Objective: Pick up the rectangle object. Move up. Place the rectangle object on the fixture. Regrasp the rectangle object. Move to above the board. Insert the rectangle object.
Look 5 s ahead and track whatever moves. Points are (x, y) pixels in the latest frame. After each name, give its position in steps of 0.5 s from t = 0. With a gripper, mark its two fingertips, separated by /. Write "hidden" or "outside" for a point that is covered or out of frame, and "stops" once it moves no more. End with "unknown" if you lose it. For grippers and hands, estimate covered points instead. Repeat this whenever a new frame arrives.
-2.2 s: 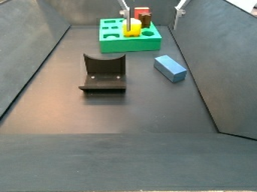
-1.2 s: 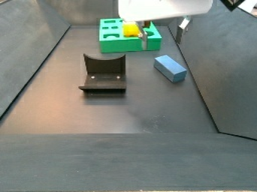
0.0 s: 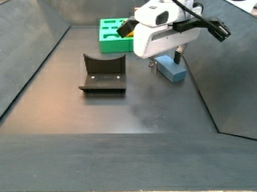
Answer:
blue rectangular block: (170, 69) (171, 69) (172, 69) (172, 69) (172, 68) (173, 68) (176, 57) (179, 44) (184, 26) (188, 11) (177, 28)
gripper: (155, 72)/(174, 63) (161, 74)/(182, 66) (163, 76)/(184, 69) (168, 75)/(177, 72) (167, 74)/(176, 71) (168, 74)/(178, 71) (171, 64)/(181, 61) (174, 51)/(184, 49) (178, 35)/(189, 32) (180, 20)/(193, 18) (164, 36)/(179, 36)

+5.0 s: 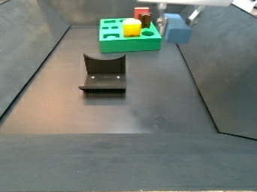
blue rectangular block: (177, 28) (158, 38) (139, 36) (123, 23) (112, 17) (107, 28) (105, 46) (105, 57) (104, 65) (104, 68) (104, 68)
gripper: (164, 36)/(179, 36) (147, 45)/(162, 46) (129, 47)/(144, 49) (113, 28)/(130, 29) (104, 25)/(120, 25) (95, 29)/(111, 28) (98, 54)/(112, 54) (98, 74)/(111, 74) (92, 75)/(115, 75) (86, 62)/(116, 61) (82, 42)/(116, 41)

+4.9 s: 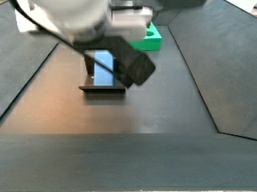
gripper: (82, 45)/(116, 44) (82, 18)/(116, 16) (84, 7)/(117, 4) (84, 8)/(118, 4) (84, 8)/(118, 5) (84, 7)/(120, 5) (84, 5)/(120, 3) (87, 22)/(122, 19) (90, 46)/(122, 44) (92, 63)/(121, 61) (91, 65)/(120, 63)

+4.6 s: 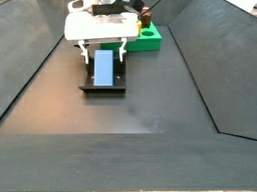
blue rectangular block: (104, 68) (105, 67) (107, 61) (111, 41) (118, 20) (124, 0) hidden hidden hidden hidden hidden
gripper: (91, 65)/(120, 63) (91, 65)/(120, 63) (101, 58)/(114, 58) (105, 37)/(120, 37) (110, 12)/(127, 12) outside outside outside outside outside outside

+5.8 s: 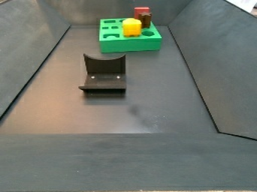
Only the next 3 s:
blue rectangular block: hidden (118, 0) (112, 2) (107, 7) (108, 9) (110, 9) (112, 11)
gripper: outside outside outside (101, 3)/(110, 3) (102, 5)/(110, 5) (105, 5)/(114, 5) (107, 7)/(115, 7)

